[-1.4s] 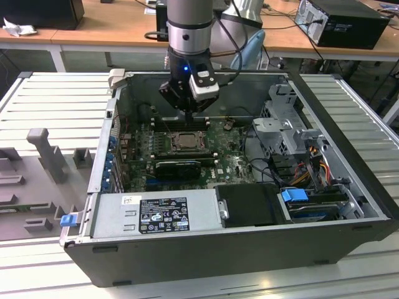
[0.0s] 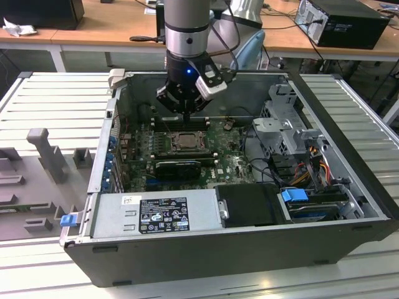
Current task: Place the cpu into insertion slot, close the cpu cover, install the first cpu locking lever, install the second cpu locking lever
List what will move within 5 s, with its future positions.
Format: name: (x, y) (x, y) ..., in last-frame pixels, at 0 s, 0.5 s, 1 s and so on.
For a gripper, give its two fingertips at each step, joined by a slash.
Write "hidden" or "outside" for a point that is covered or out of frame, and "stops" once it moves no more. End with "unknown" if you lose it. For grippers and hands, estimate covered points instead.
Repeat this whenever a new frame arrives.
first metal CPU locking lever: (167, 126) (167, 126) (167, 126) (167, 126) (167, 126) (167, 126) (167, 126) (167, 126) (170, 126) (175, 126) (179, 126)
gripper: (186, 125)/(186, 125) (183, 127)/(183, 127) (170, 127)/(170, 127) (159, 127)/(159, 127) (155, 126)/(154, 126) (155, 122)/(154, 122) (155, 120)/(154, 120) (156, 120)/(155, 120) (158, 120)/(158, 120) (163, 120)/(163, 120) (170, 120)/(169, 120)

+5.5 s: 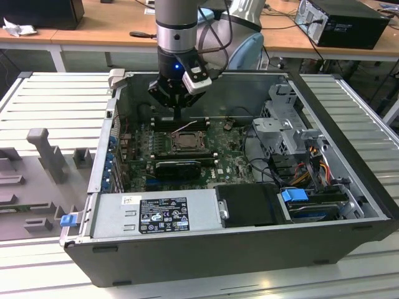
gripper: (179, 120)/(178, 120) (184, 120)/(183, 120) (186, 118)/(186, 118) (186, 119)/(186, 119) (186, 122)/(186, 122) (186, 124)/(186, 124) (189, 125)/(188, 125) (191, 125)/(191, 125) (192, 127)/(192, 127) stops

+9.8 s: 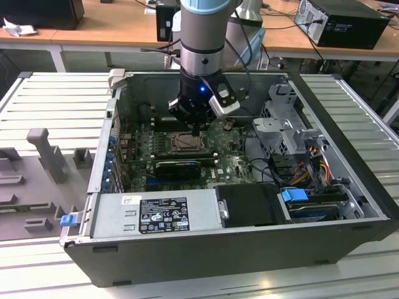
second metal CPU locking lever: (188, 145) (188, 145) (188, 145) (188, 145) (187, 146) (187, 148) (187, 149) (186, 151) stops
gripper: (196, 135)/(195, 135) (196, 141)/(196, 141) (196, 144)/(196, 144) (194, 145)/(194, 145) (183, 147)/(183, 147) (181, 150)/(181, 150) (176, 151)/(176, 151) (174, 152)/(174, 152) stops

